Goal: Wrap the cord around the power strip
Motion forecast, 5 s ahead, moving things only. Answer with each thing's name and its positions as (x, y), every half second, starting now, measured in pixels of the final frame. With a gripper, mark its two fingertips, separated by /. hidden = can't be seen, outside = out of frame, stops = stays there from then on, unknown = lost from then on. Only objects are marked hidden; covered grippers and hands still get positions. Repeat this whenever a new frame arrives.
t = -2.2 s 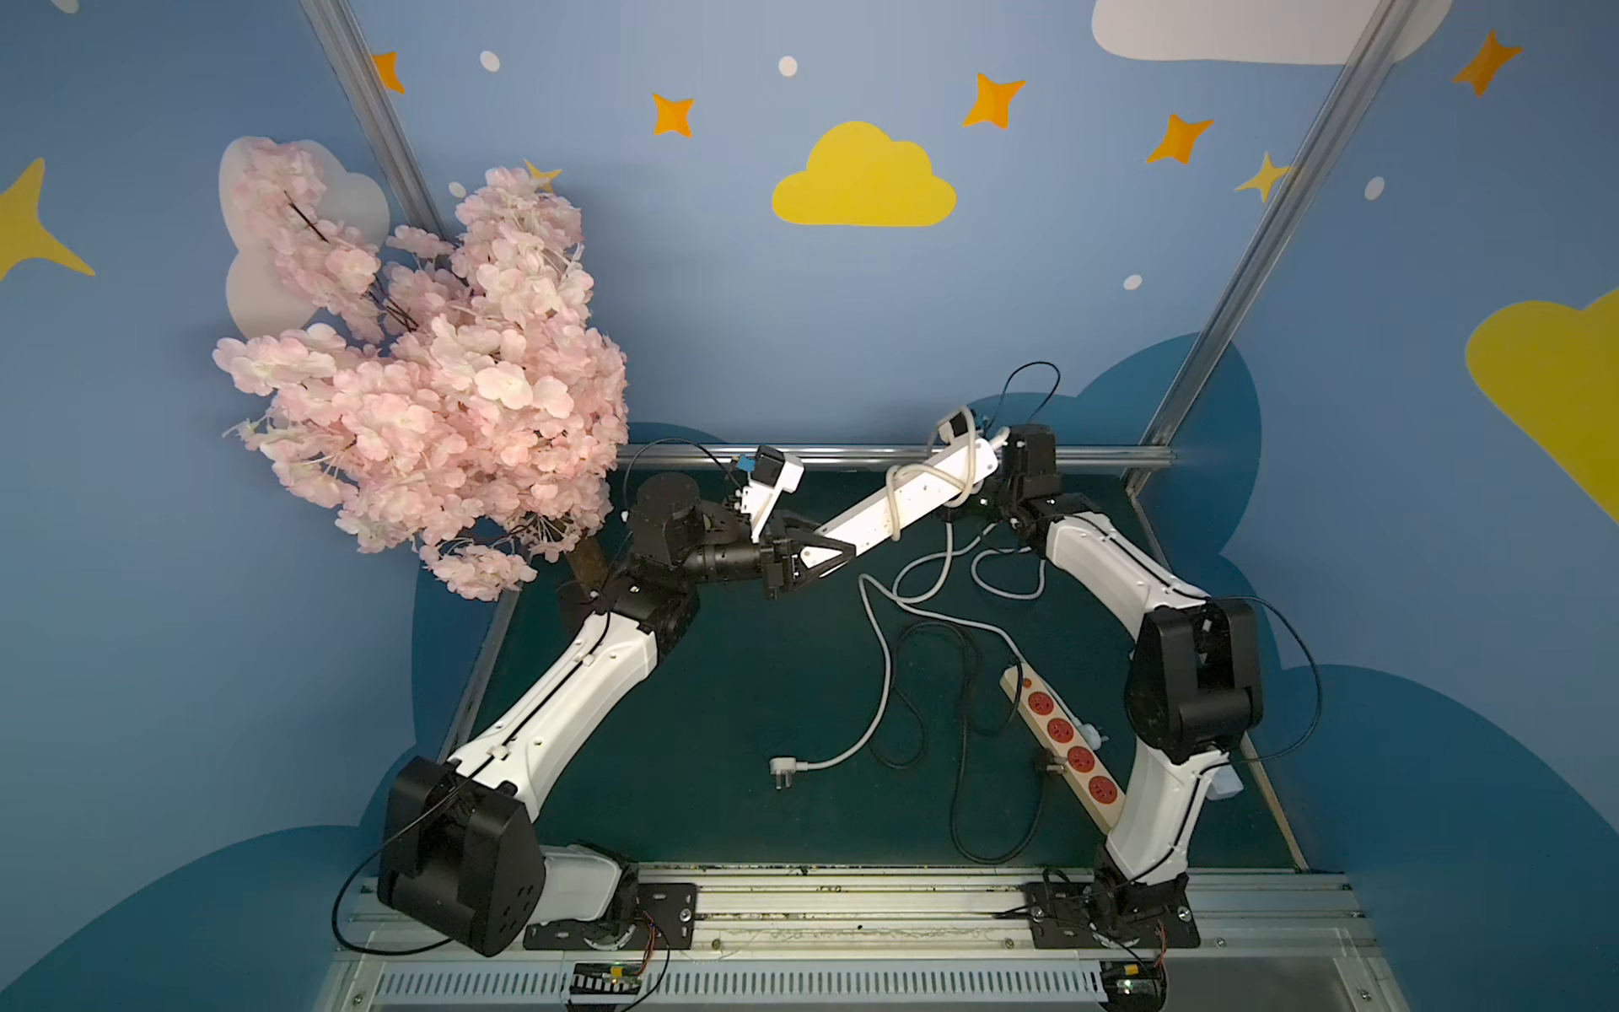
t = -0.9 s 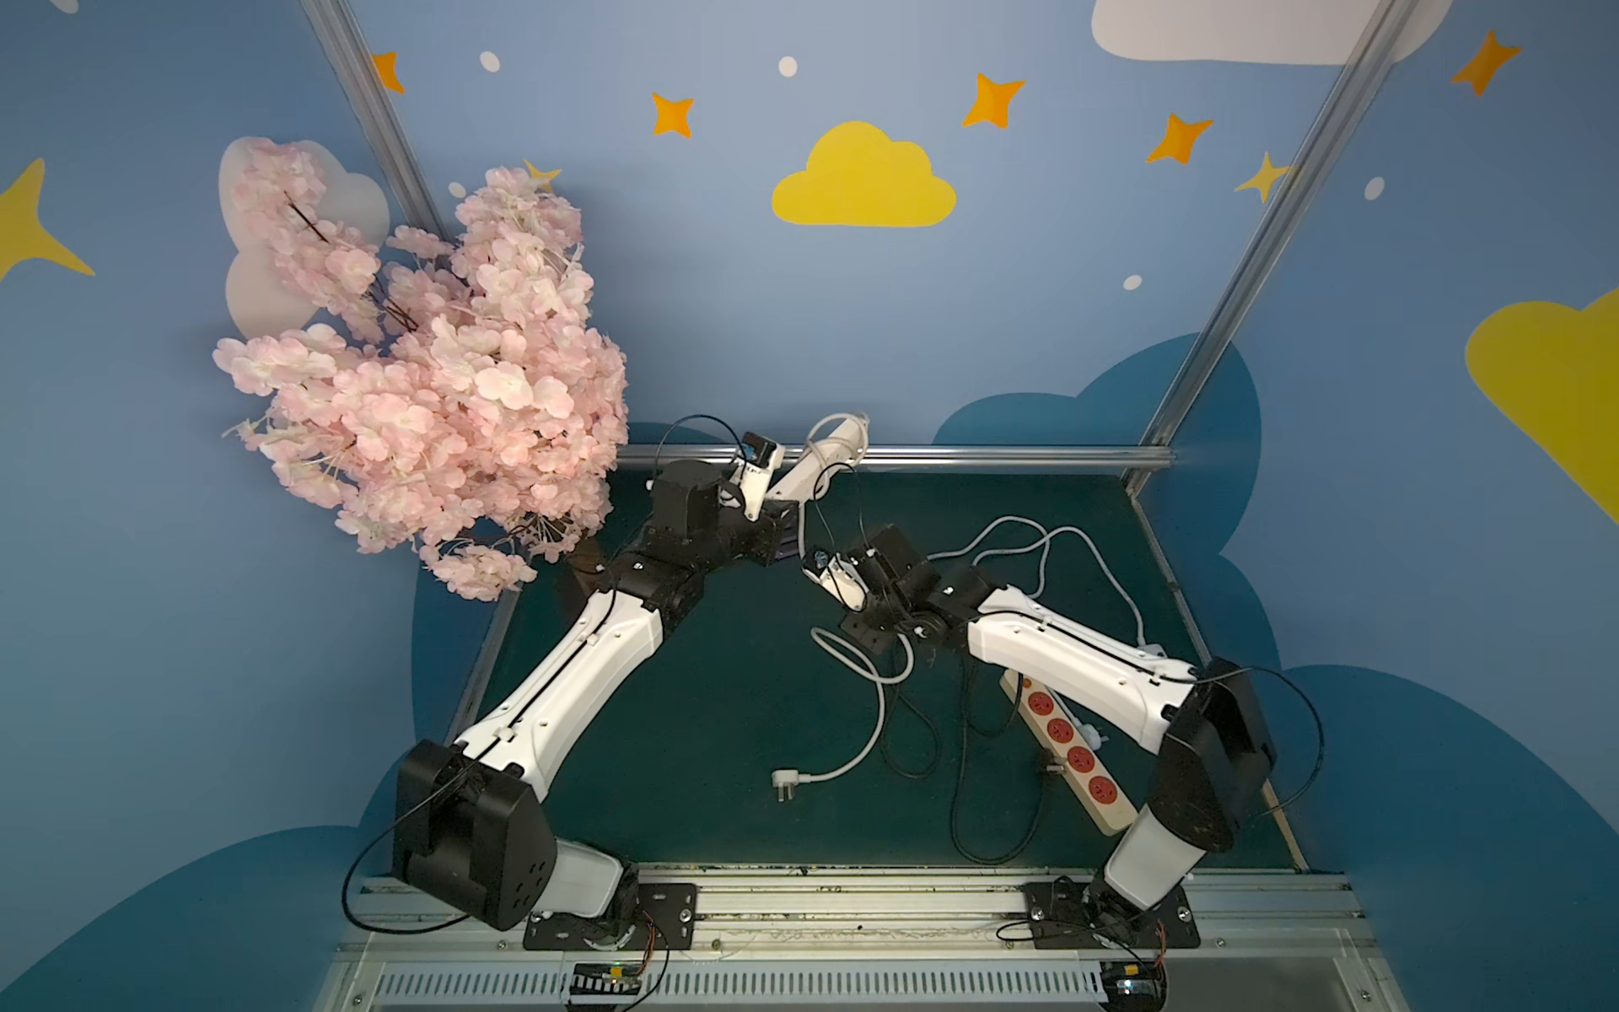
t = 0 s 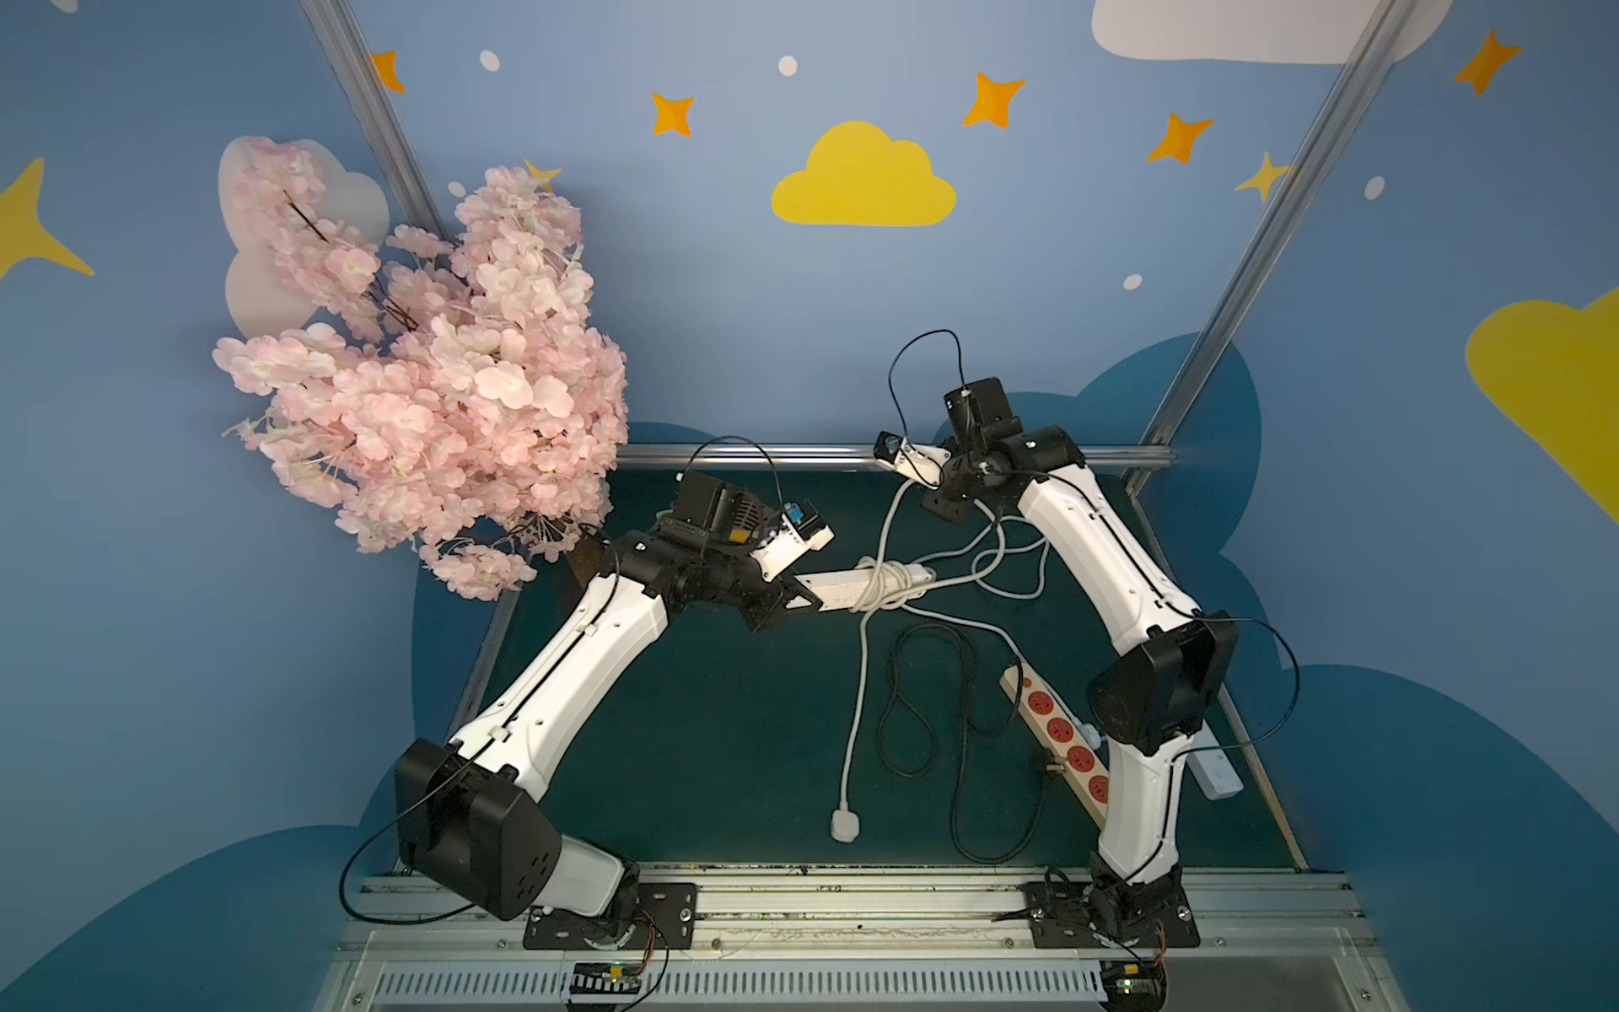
white power strip: (855, 587) (832, 583) (829, 527) (845, 536) (850, 468) (835, 443) (787, 471) (817, 537) (830, 515) (840, 488) (846, 462)
white cord with plug: (898, 582) (888, 581) (885, 559) (885, 557) (883, 546) (847, 541) (824, 591) (869, 573) (882, 566) (898, 543) (924, 498)
robot's left gripper: (809, 592)/(817, 604) (787, 591)/(795, 603) (782, 528)/(792, 541) (795, 544)/(803, 555) (801, 488)/(807, 494) (785, 458)/(793, 462) (745, 465)/(758, 468) (786, 535)/(796, 545) (798, 532)/(805, 539) (795, 489)/(801, 489) (798, 471)/(802, 475)
robot's right gripper: (925, 490)/(926, 488) (921, 494)/(921, 492) (898, 380)/(900, 375) (904, 407)/(909, 397) (865, 471)/(888, 458) (837, 530)/(857, 527) (802, 596)/(816, 566) (872, 476)/(885, 444) (880, 467)/(892, 442) (885, 436)/(903, 420) (942, 435)/(967, 434)

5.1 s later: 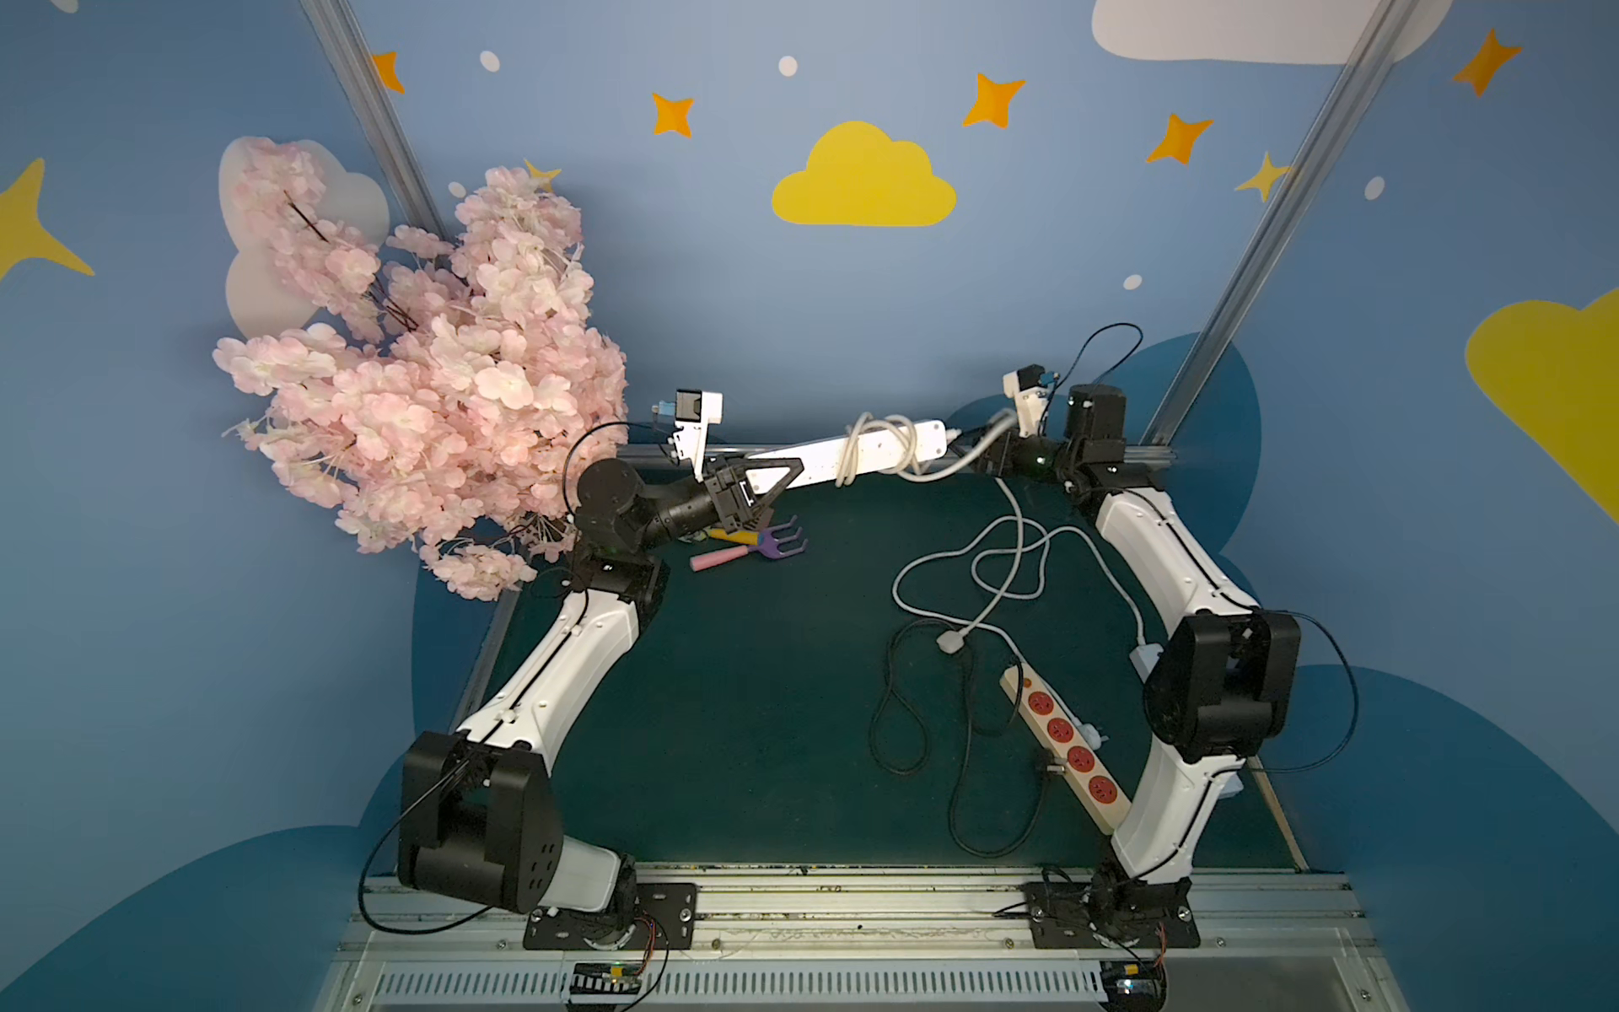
white power strip: (847, 455) (850, 444) (813, 425) (796, 438) (802, 466) (827, 484) (836, 504) (837, 534) (836, 541) (828, 534) (828, 493)
white cord with plug: (931, 486) (909, 479) (871, 472) (854, 486) (863, 506) (880, 516) (886, 527) (887, 543) (884, 547) (875, 545) (872, 521)
robot's left gripper: (796, 458)/(800, 462) (800, 452)/(803, 455) (759, 422)/(762, 421) (747, 439)/(751, 438) (767, 467)/(773, 468) (794, 478)/(801, 482) (806, 496)/(813, 501) (801, 544)/(820, 554) (804, 570)/(821, 576) (807, 570)/(816, 574) (798, 540)/(807, 542)
robot's right gripper: (945, 441)/(969, 443) (907, 452)/(909, 452) (923, 543)/(926, 543) (903, 568)/(940, 567) (910, 489)/(939, 517) (883, 438)/(897, 483) (881, 456)/(888, 481) (870, 485)/(883, 509) (859, 480)/(875, 501) (849, 476)/(867, 497) (928, 454)/(954, 473)

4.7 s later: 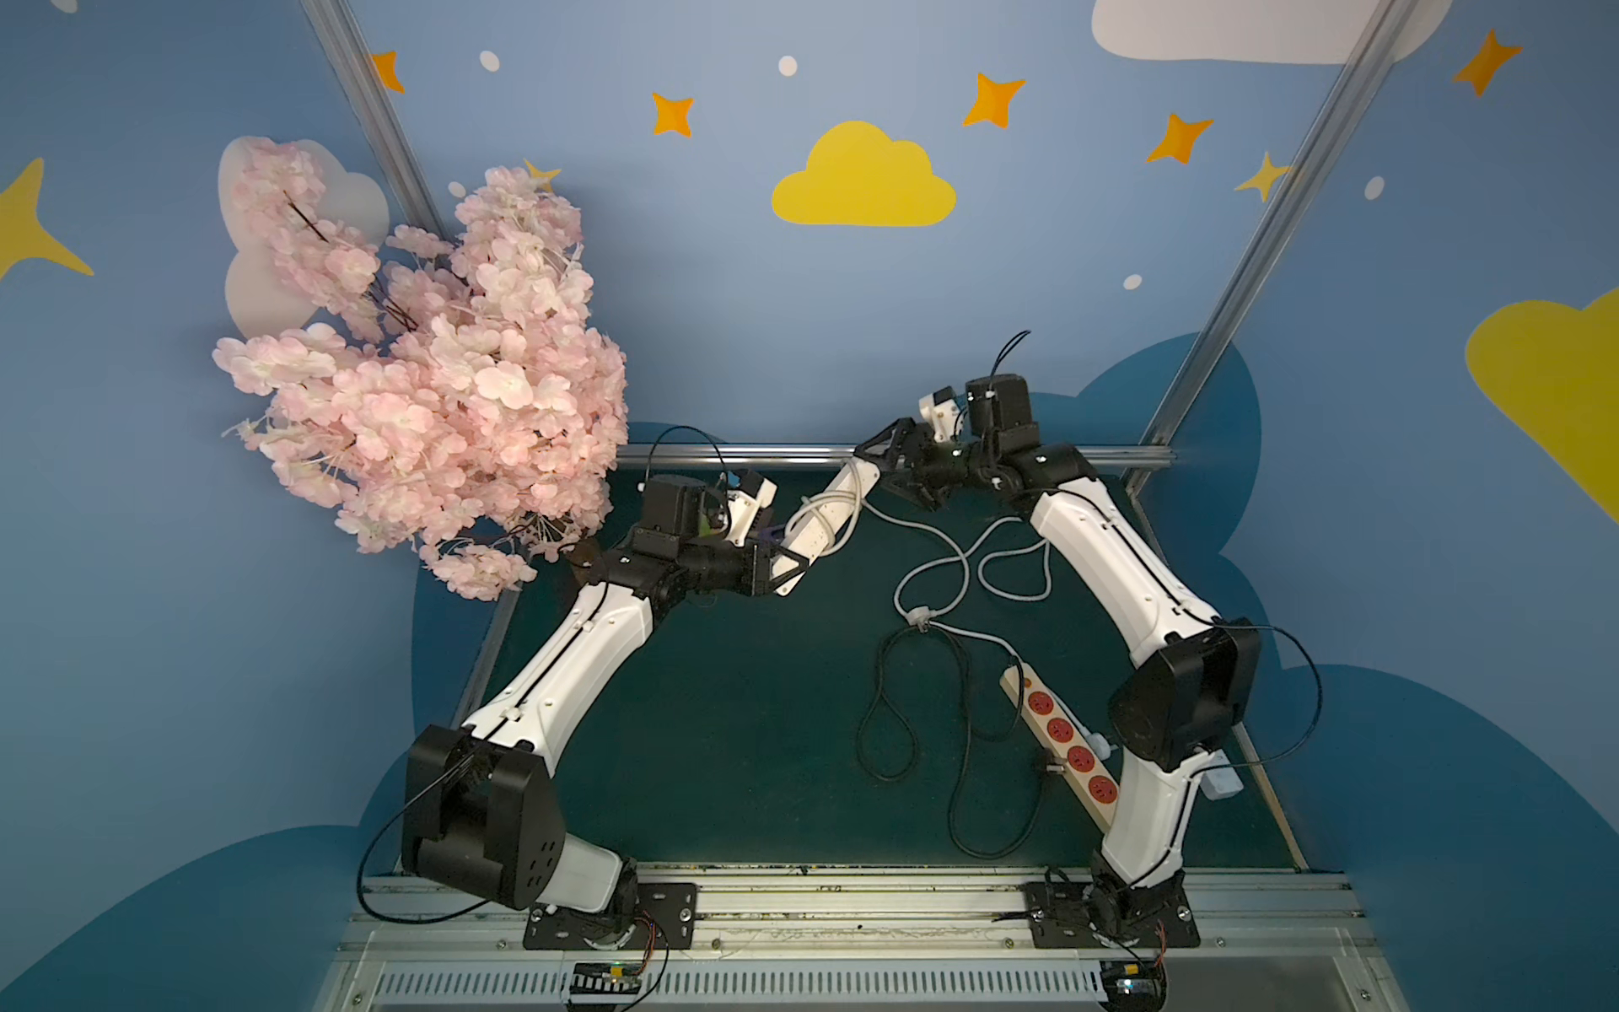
white power strip: (822, 521) (832, 468) (843, 454) (836, 430) (752, 387) (778, 441) (845, 534) (882, 554) (879, 513) (831, 462) (782, 434)
white cord with plug: (868, 539) (875, 506) (875, 493) (866, 475) (792, 449) (818, 498) (869, 537) (895, 543) (895, 523) (868, 492) (834, 484)
robot's left gripper: (795, 561)/(805, 563) (805, 511)/(815, 513) (816, 500)/(825, 501) (812, 483)/(820, 483) (733, 435)/(741, 432) (740, 478)/(753, 480) (803, 585)/(812, 595) (829, 578)/(835, 589) (836, 547)/(843, 558) (778, 490)/(788, 496) (746, 452)/(758, 454)
robot's right gripper: (858, 451)/(884, 480) (899, 502)/(934, 501) (835, 469)/(872, 455) (844, 444)/(845, 444) (852, 537)/(854, 535) (880, 531)/(882, 529) (893, 434)/(894, 431) (883, 445)/(885, 442) (864, 467)/(877, 461) (857, 525)/(858, 524) (875, 557)/(876, 556)

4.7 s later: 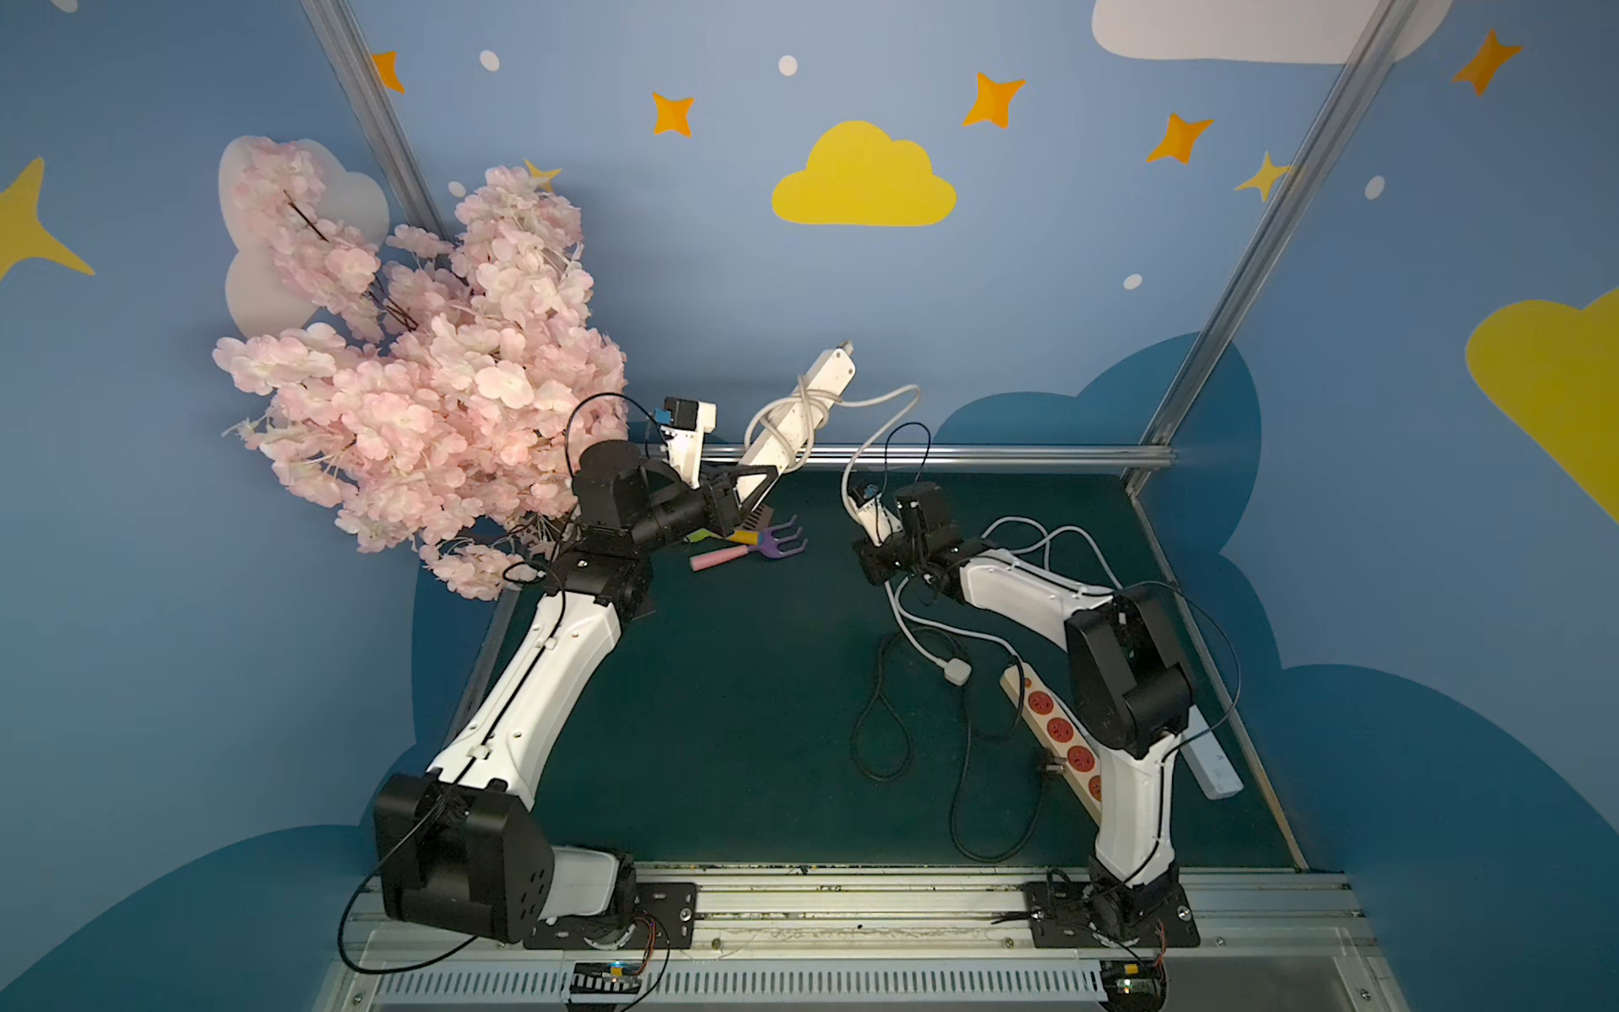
white power strip: (792, 430) (774, 438) (840, 541) (887, 536) (877, 447) (857, 429) (782, 418) (792, 458) (853, 544) (884, 558) (868, 534)
white cord with plug: (845, 473) (825, 493) (865, 526) (905, 516) (893, 462) (881, 450) (813, 448) (825, 490) (884, 535) (904, 542) (887, 529)
robot's left gripper: (761, 466)/(771, 469) (745, 473)/(758, 476) (795, 560)/(805, 567) (845, 568)/(850, 578) (830, 476)/(834, 483) (818, 464)/(825, 470) (747, 451)/(760, 454) (737, 479)/(752, 485) (796, 554)/(806, 566) (848, 579)/(855, 591) (839, 539)/(847, 546)
robot's right gripper: (854, 545)/(855, 544) (893, 551)/(894, 549) (897, 437)/(898, 435) (921, 436)/(922, 435) (875, 470)/(876, 469) (859, 492)/(863, 491) (871, 537)/(872, 536) (908, 586)/(910, 584) (930, 490)/(932, 488) (914, 460)/(915, 459) (886, 474)/(892, 471)

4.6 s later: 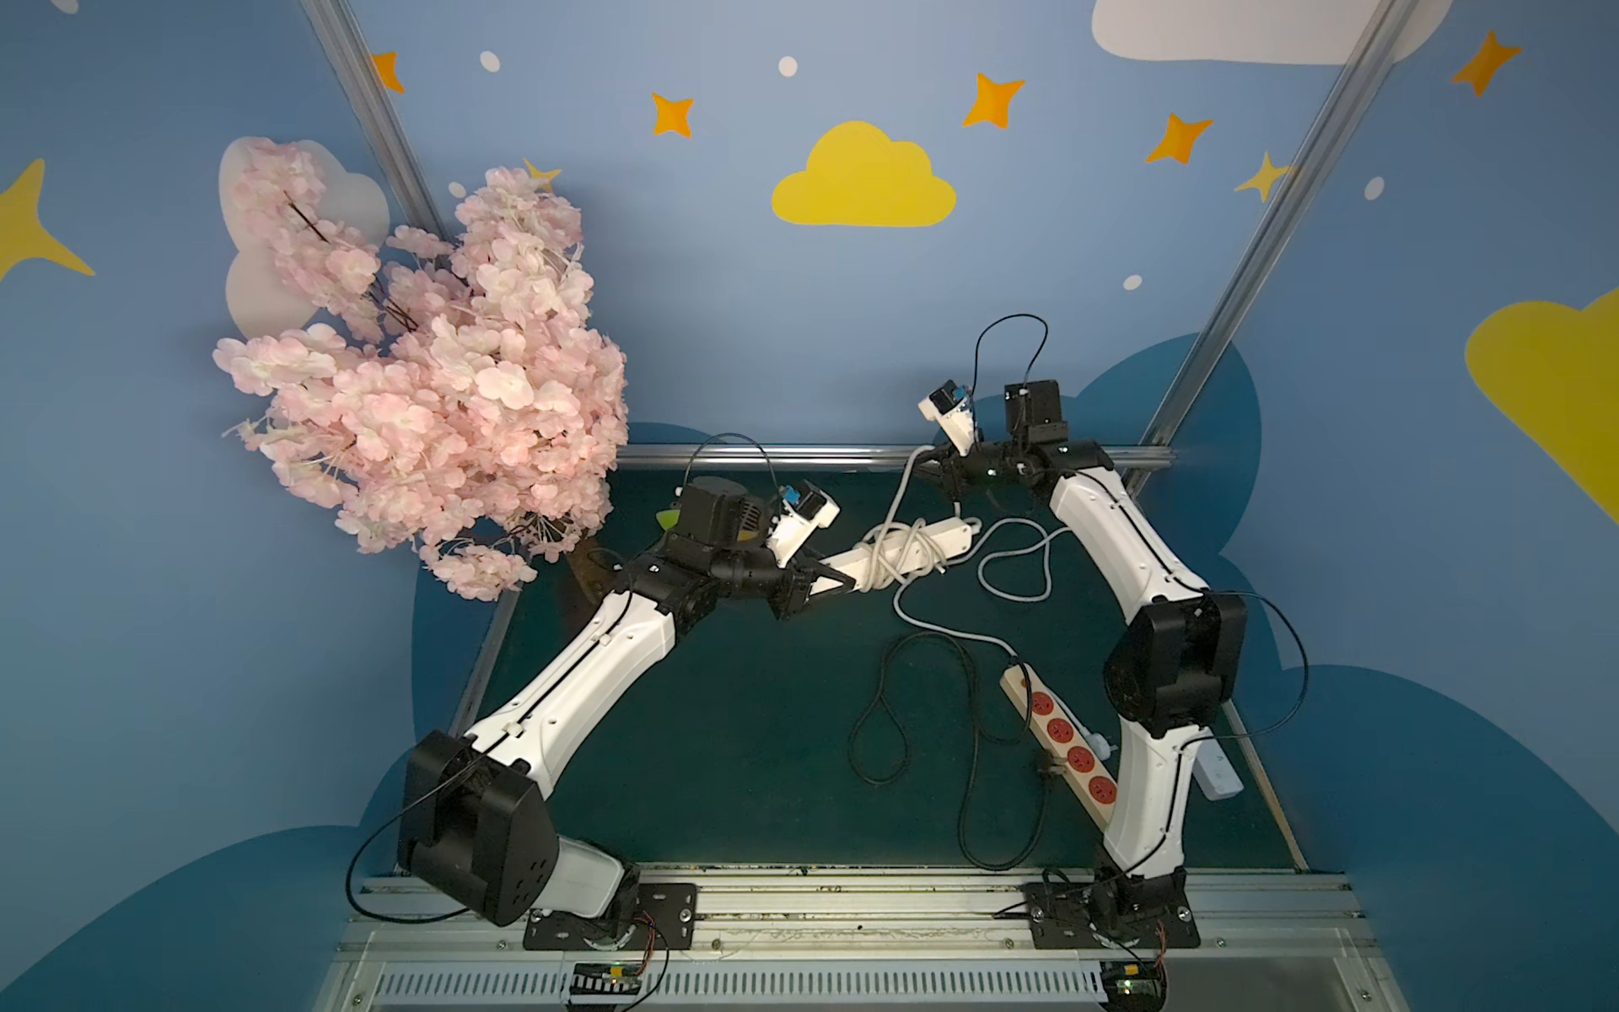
white power strip: (888, 557) (863, 528) (839, 499) (815, 471) (842, 551) (876, 588) (889, 579) (880, 542) (863, 546) (845, 561) (832, 581)
white cord with plug: (906, 541) (882, 526) (858, 511) (835, 496) (854, 557) (888, 576) (899, 569) (888, 542) (875, 547) (863, 561) (851, 580)
robot's left gripper: (844, 572)/(852, 583) (837, 536)/(844, 543) (827, 526)/(835, 532) (781, 485)/(793, 489) (815, 557)/(825, 568) (839, 586)/(846, 597) (847, 585)/(850, 592) (838, 548)/(842, 551) (803, 542)/(812, 545) (795, 567)/(807, 573) (805, 596)/(818, 604)
robot's right gripper: (910, 464)/(911, 463) (881, 477)/(886, 475) (878, 496)/(879, 496) (833, 595)/(834, 594) (880, 575)/(881, 573) (897, 531)/(898, 529) (907, 522)/(909, 511) (874, 538)/(875, 536) (823, 572)/(824, 575) (825, 609)/(826, 613) (836, 613)/(837, 617)

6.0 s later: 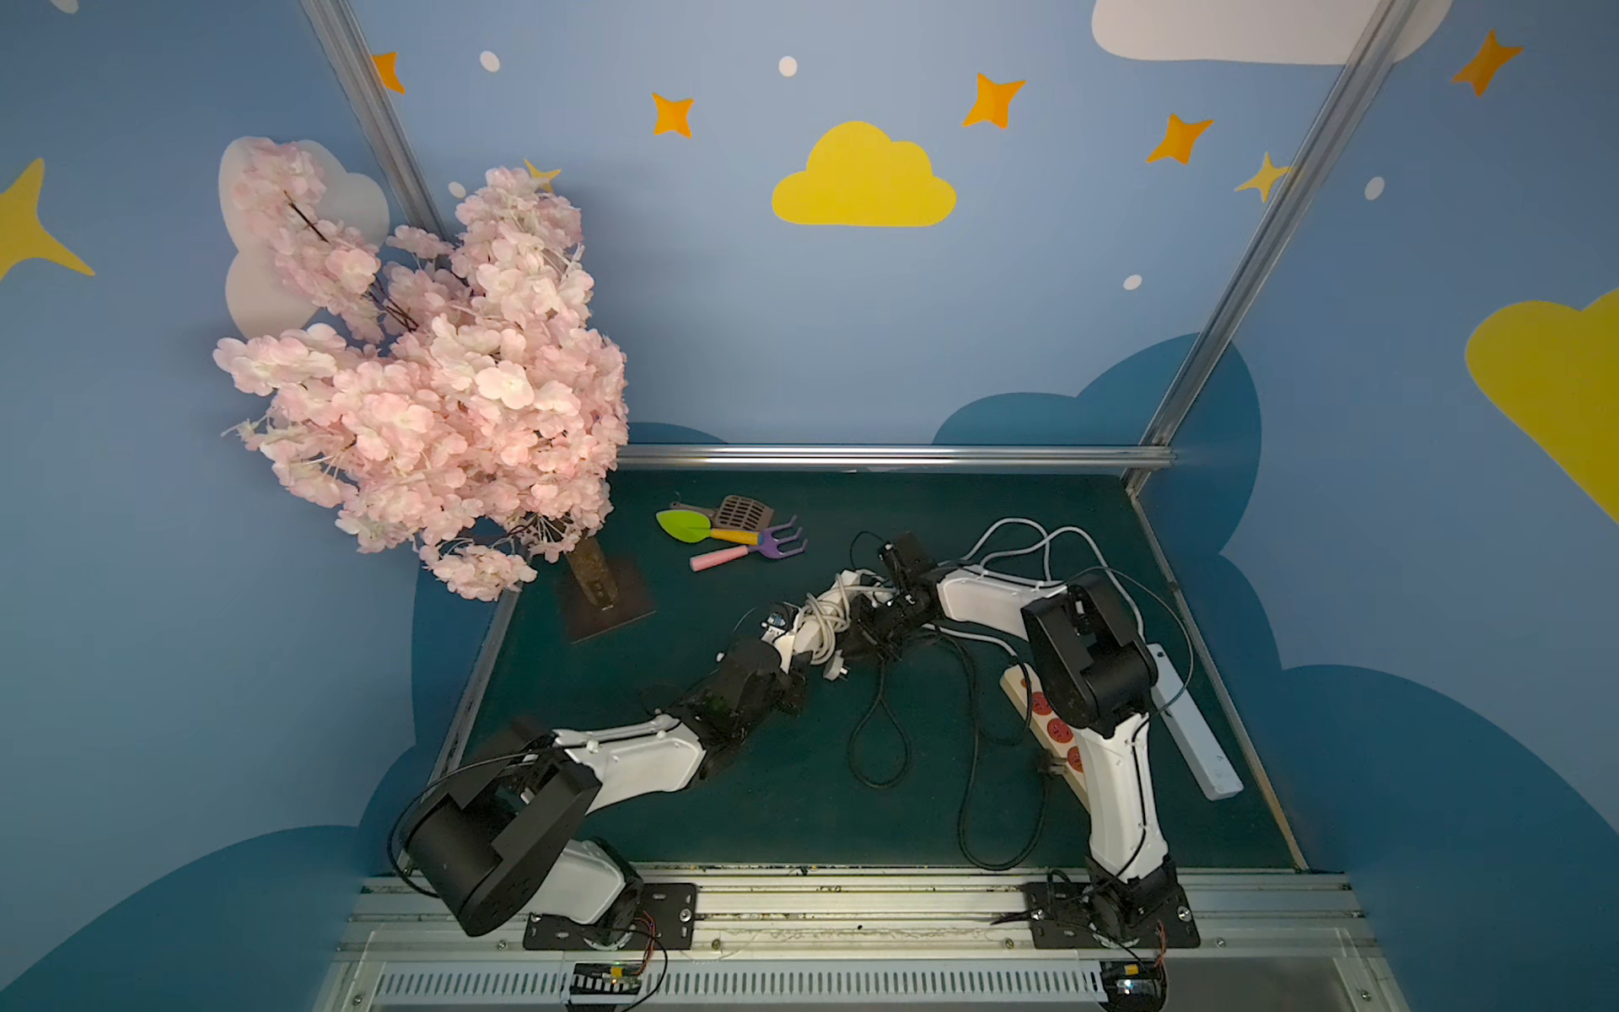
white power strip: (815, 627) (807, 629) (797, 631) (789, 619) (800, 589) (817, 552) (837, 524) (870, 511) (885, 500) (901, 488) (966, 453)
white cord with plug: (830, 625) (822, 626) (812, 628) (803, 617) (813, 587) (830, 552) (847, 524) (878, 511) (897, 498) (916, 486) (976, 453)
robot's left gripper: (790, 650)/(803, 655) (782, 659)/(795, 663) (762, 654)/(774, 656) (760, 639)/(770, 641) (769, 602)/(778, 603) (783, 567)/(792, 567) (803, 539)/(811, 539) (832, 522)/(843, 524) (865, 507)/(878, 518) (871, 512)/(888, 528) (872, 570)/(892, 601)
robot's right gripper: (830, 648)/(839, 656) (835, 651)/(854, 663) (830, 660)/(852, 671) (827, 647)/(853, 659) (836, 612)/(866, 626) (841, 581)/(873, 598) (849, 556)/(875, 577) (867, 546)/(887, 570) (881, 528)/(895, 551) (887, 497)/(888, 512) (928, 483)/(931, 513)

